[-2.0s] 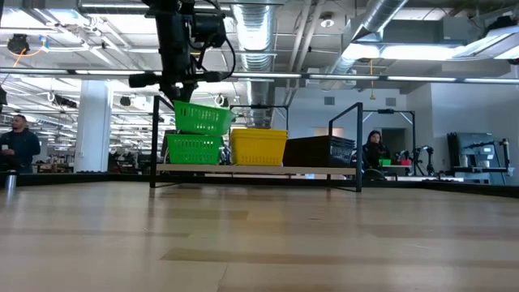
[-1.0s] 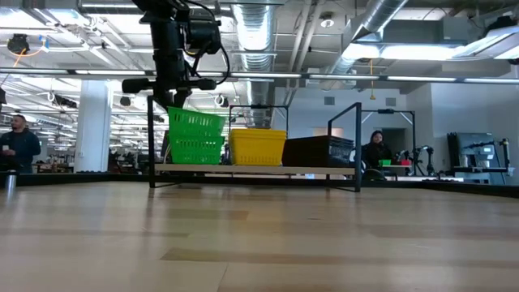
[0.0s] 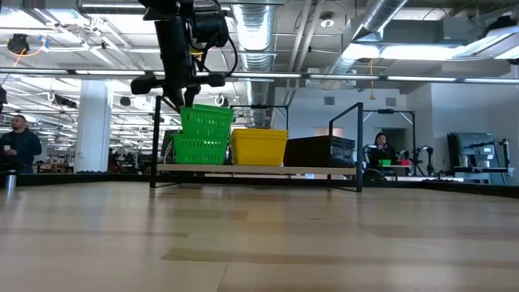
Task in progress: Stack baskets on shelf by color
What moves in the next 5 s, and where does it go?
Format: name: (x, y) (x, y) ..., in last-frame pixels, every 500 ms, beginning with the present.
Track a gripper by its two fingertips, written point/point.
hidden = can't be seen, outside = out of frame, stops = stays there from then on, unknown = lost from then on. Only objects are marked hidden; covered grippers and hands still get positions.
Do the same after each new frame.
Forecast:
green plastic basket: (206, 122) (210, 132) (213, 134) (212, 143) stops
green plastic basket: (200, 149) (208, 149) stops
stack of yellow baskets: (259, 147) (265, 147) (269, 147) stops
robot's left gripper: (186, 127)/(186, 127) (186, 136)/(186, 136) (193, 130)/(196, 130) (185, 113)/(196, 113) (152, 27)/(165, 21) outside outside outside outside outside outside

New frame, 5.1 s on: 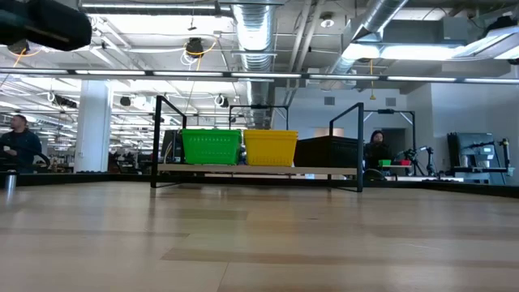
green plastic basket: hidden hidden (174, 174) (186, 150) (206, 111) (227, 71) (212, 89) (213, 105) (213, 115) (213, 129) (220, 131)
robot's left gripper: outside outside (69, 172)/(62, 172) (208, 145)/(208, 145) (204, 37)/(204, 37) (204, 78)/(204, 78) (184, 92)/(184, 92) (190, 110)/(190, 110) (189, 114)/(189, 114) (186, 127)/(186, 127) (194, 131)/(195, 131)

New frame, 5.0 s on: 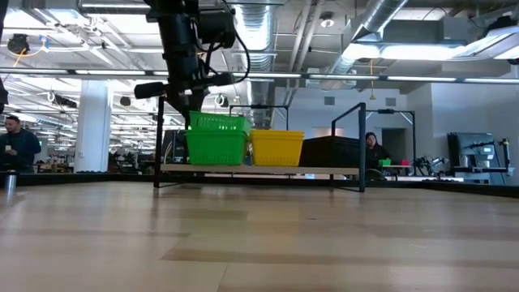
green plastic basket: (220, 131) (222, 136) (221, 142) (221, 142) (220, 142) (219, 142) (225, 141) (225, 141) (225, 141) (223, 141) (216, 141)
robot's left gripper: (194, 131)/(195, 131) (197, 114)/(206, 113) (185, 45)/(194, 44) (146, 14)/(146, 14) (142, 21)/(142, 20) (140, 22)/(140, 22) (144, 20)/(144, 19) (147, 18)/(147, 18) stops
robot's right gripper: outside outside outside (399, 63)/(399, 63) (358, 81)/(358, 81) (374, 136)/(374, 136) (383, 133)/(383, 133) (397, 154)/(397, 154) (396, 168)/(396, 168) (385, 177)/(385, 177) (388, 179)/(388, 179)

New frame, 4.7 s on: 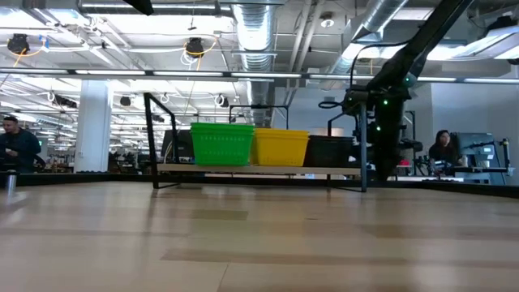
green plastic basket: (222, 145) (212, 144) stops
green plastic basket: (222, 148) (212, 148) stops
green plastic basket: (222, 141) (212, 140) stops
robot's left gripper: (151, 16)/(151, 16) (147, 19)/(147, 19) (171, 69)/(171, 69) (205, 142)/(205, 142) (208, 148)/(208, 148) (215, 133)/(215, 133) (180, 39)/(180, 39) (126, 42)/(126, 42) (112, 60)/(112, 60) (149, 66)/(149, 66) (151, 73)/(151, 73)
robot's right gripper: (378, 182)/(378, 182) (415, 169)/(415, 169) (372, 74)/(372, 74) outside outside outside outside outside outside outside outside

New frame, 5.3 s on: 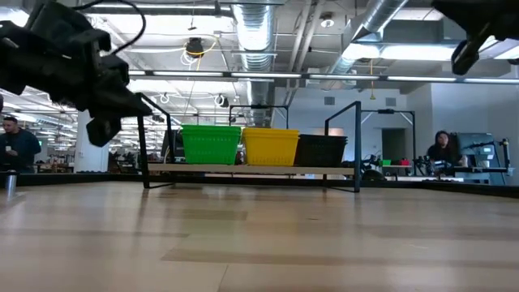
robot's left gripper: (151, 111)/(151, 111) (144, 39)/(144, 39) (100, 22)/(100, 22) (74, 13)/(67, 9) (70, 21)/(62, 17) (71, 26)/(64, 22) (76, 34)/(69, 30) (77, 28)/(69, 24) (77, 28)/(70, 24) (106, 45)/(102, 41) (120, 70)/(116, 67)
robot's right gripper: (431, 0)/(430, 2) (429, 4)/(426, 10) (430, 2)/(426, 7) (415, 22)/(413, 26) (389, 32)/(388, 33) (407, 24)/(407, 25) (438, 33)/(434, 35) (421, 43)/(417, 45) (417, 64)/(413, 66) (408, 60)/(406, 61) (406, 75)/(404, 76)

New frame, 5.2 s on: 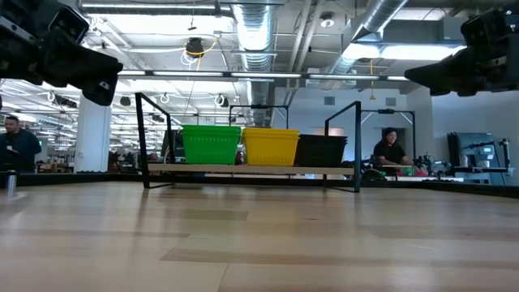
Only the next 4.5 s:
robot's left gripper: (120, 70)/(116, 67) (105, 59)/(100, 56) (121, 70)/(117, 68) (125, 75)/(122, 73) stops

